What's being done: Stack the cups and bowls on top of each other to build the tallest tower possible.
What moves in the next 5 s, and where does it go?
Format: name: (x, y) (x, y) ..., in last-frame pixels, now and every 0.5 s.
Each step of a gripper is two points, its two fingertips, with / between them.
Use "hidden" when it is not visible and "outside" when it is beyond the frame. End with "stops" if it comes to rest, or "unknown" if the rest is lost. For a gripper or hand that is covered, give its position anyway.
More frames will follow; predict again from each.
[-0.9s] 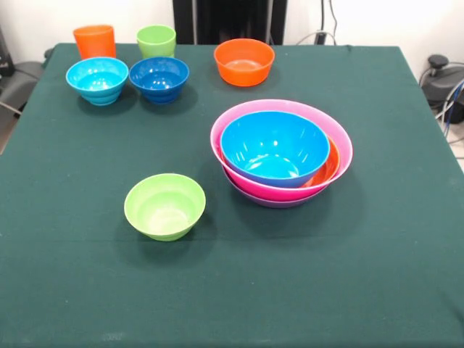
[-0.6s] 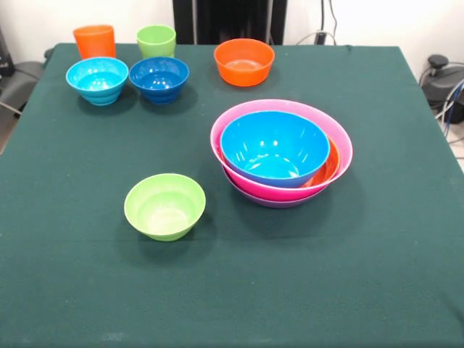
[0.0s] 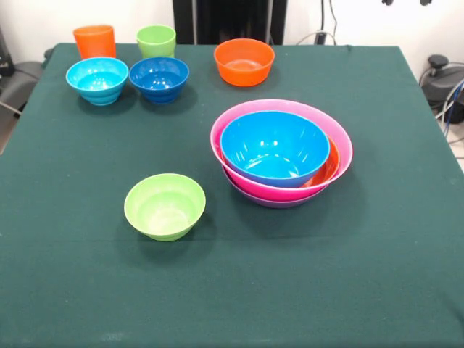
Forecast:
gripper: (425, 4)/(397, 4) (428, 18)/(398, 18) (393, 48)/(364, 47) (363, 95)/(334, 93) (376, 97)/(347, 96) (380, 102)/(351, 102) (348, 102)/(320, 102) (324, 85)/(298, 86) (305, 71)/(279, 72) (278, 64)/(251, 65) (248, 69)/(220, 69)

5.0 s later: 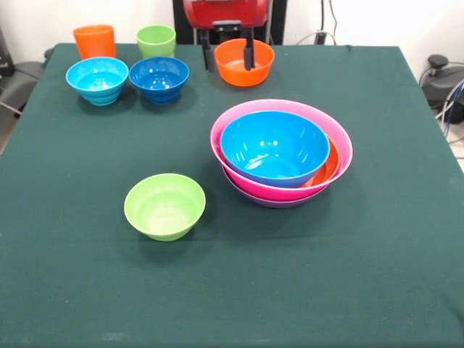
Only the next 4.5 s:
gripper: (246, 70)/(218, 71) (240, 81)/(212, 83) (245, 91)/(219, 94) (235, 90)/(209, 92) (211, 129)/(184, 130) (189, 171)/(161, 173) (190, 212)/(160, 215) (227, 241)/(195, 248) (252, 237)/(221, 247) (252, 230)/(221, 239)

